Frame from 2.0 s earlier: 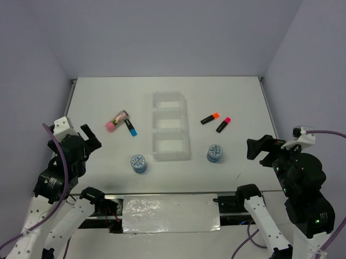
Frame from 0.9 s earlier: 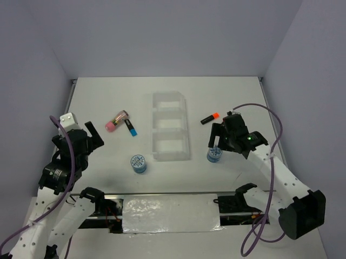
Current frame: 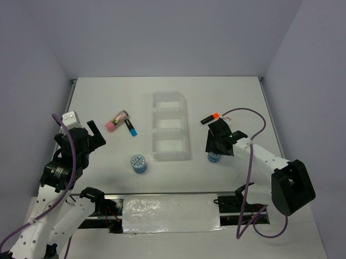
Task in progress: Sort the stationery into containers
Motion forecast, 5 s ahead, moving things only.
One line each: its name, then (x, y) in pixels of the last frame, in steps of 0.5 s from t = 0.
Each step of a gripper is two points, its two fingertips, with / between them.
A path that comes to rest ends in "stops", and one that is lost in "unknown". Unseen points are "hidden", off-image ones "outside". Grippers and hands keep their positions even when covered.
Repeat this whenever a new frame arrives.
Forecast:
blue jar with patterned lid: (215, 153) (196, 148) (178, 143) (164, 140) (163, 142) (163, 145) stops
robot's left gripper: (78, 141)/(98, 133) (78, 141)/(99, 132) (79, 140)/(99, 132) (79, 140)/(99, 132) (79, 140)/(99, 132) (79, 140)/(100, 132) (79, 140)/(100, 132) (76, 141)/(97, 133) (67, 146)/(87, 135) stops
robot's right gripper: (209, 150)/(222, 152) (205, 144)/(219, 145) (167, 131)/(182, 129) (157, 139)/(171, 136) (155, 139)/(169, 137) (156, 143)/(169, 140) (154, 143)/(170, 140) (131, 141)/(151, 135) (123, 163)/(141, 153) (130, 165)/(146, 156) (131, 166)/(143, 159)

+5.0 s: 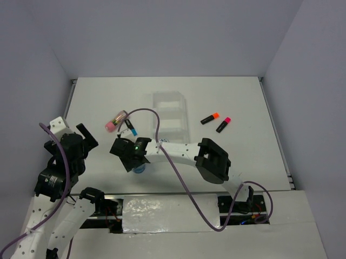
blue jar with patterned lid: (138, 164) (141, 144) (170, 137) (180, 136) (176, 138) (176, 139) (177, 143) stops
pink-capped black highlighter: (223, 125) (223, 125) (223, 125) (223, 125) (223, 125) (223, 125) (223, 125) (223, 125) (224, 125) (225, 125) (203, 110)
robot's right gripper: (131, 166)/(143, 159) (135, 143)/(149, 137) (175, 131)/(189, 128) (175, 136)/(188, 133) (171, 137)/(184, 135) (170, 138)/(183, 135) (168, 138)/(186, 135) (202, 119)/(214, 121) (219, 125)/(228, 129) (222, 125)/(227, 127) (215, 116)/(220, 118)

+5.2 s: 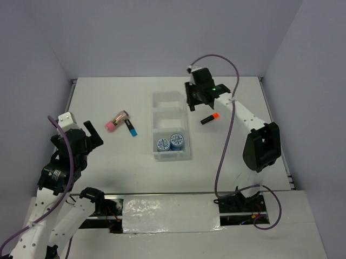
pink-capped black highlighter: (191, 102) (174, 109) (166, 121) (163, 127) stops
blue-capped black highlighter: (130, 127) (130, 127) (130, 127) (130, 127) (130, 127) (131, 127) (134, 127) (142, 122) (161, 108) (170, 112) (169, 123)
clear pen tube with pink cap: (117, 121) (117, 121) (117, 121) (117, 121) hidden hidden hidden hidden (124, 129) (124, 128) (122, 126)
robot's left gripper: (75, 141)/(95, 132) (76, 140)/(96, 131) (77, 140)/(97, 131) (94, 134)/(113, 127) (121, 136)/(136, 131) (126, 134)/(138, 130) (130, 133)/(135, 132) (137, 122)/(143, 121) (156, 113)/(161, 115) (162, 115)/(165, 119) (158, 111)/(165, 120)
robot's right gripper: (188, 102)/(193, 101) (172, 110)/(175, 107) (163, 117)/(171, 108) (165, 102)/(182, 93) (187, 127)/(204, 122) (189, 131)/(206, 126) (188, 131)/(205, 126) (189, 130)/(206, 124) (191, 129)/(208, 123) (195, 131)/(213, 123) (193, 132)/(211, 125)

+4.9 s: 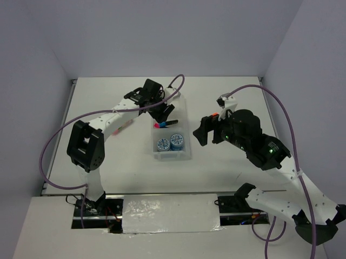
orange-capped black highlighter: (210, 118) (210, 118) (210, 118) (210, 118) (211, 118) (192, 105) (165, 107) (167, 119) (171, 127) stops
robot's left gripper: (159, 112)/(166, 120) (132, 94)/(150, 100) (93, 129)/(114, 128) (97, 130)/(117, 129) (98, 129)/(118, 128) (98, 129)/(118, 128) (97, 129)/(117, 128) (94, 129)/(115, 127) (87, 131)/(107, 126) (101, 129)/(119, 125) (110, 116)/(126, 118)
robot's right gripper: (194, 132)/(211, 125) (198, 119)/(217, 123) (204, 106)/(218, 115) (205, 115)/(217, 123) (210, 118)/(213, 121) (187, 100)/(192, 100) (165, 108)/(168, 104) (164, 120)/(169, 107) (158, 119)/(166, 104) (162, 115)/(175, 101) (174, 136)/(185, 120)

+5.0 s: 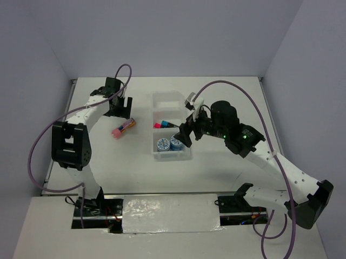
clear pen tube with pink cap: (124, 128) (121, 126) (122, 126) (133, 126) (154, 131) (155, 126) (154, 126) (165, 113) (175, 100) (173, 92) (170, 92)
robot's left gripper: (110, 116)/(126, 118) (115, 122)/(130, 125) (119, 129)/(127, 130) (131, 120)/(139, 122) (158, 131)/(161, 135) (160, 128)/(162, 132) (159, 125)/(165, 132) (140, 118)/(154, 119) (107, 118)/(126, 117) (111, 133)/(129, 134) (111, 132)/(129, 134)
robot's right gripper: (174, 136)/(185, 120) (173, 138)/(183, 122) (173, 137)/(183, 121) (171, 122)/(187, 116) (154, 117)/(167, 117) (150, 117)/(158, 117) (150, 117)/(158, 117) (166, 106)/(175, 109) (183, 90)/(189, 98) (176, 79)/(180, 88) (173, 86)/(177, 94)

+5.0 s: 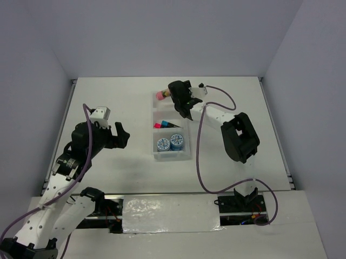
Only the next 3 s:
clear pen tube with pink cap: (170, 92) (168, 96) (166, 101) stops
robot's left gripper: (111, 132)/(129, 134) (111, 132)/(129, 134) (111, 132)/(129, 134) (99, 132)/(119, 130) (79, 129)/(100, 123) (64, 139)/(87, 132) (65, 143)/(88, 136)
robot's right gripper: (173, 86)/(177, 94) (171, 91)/(175, 99) (168, 85)/(174, 100) (180, 74)/(192, 86) (231, 104)/(253, 106) (253, 140)/(274, 140) (246, 142)/(267, 142)

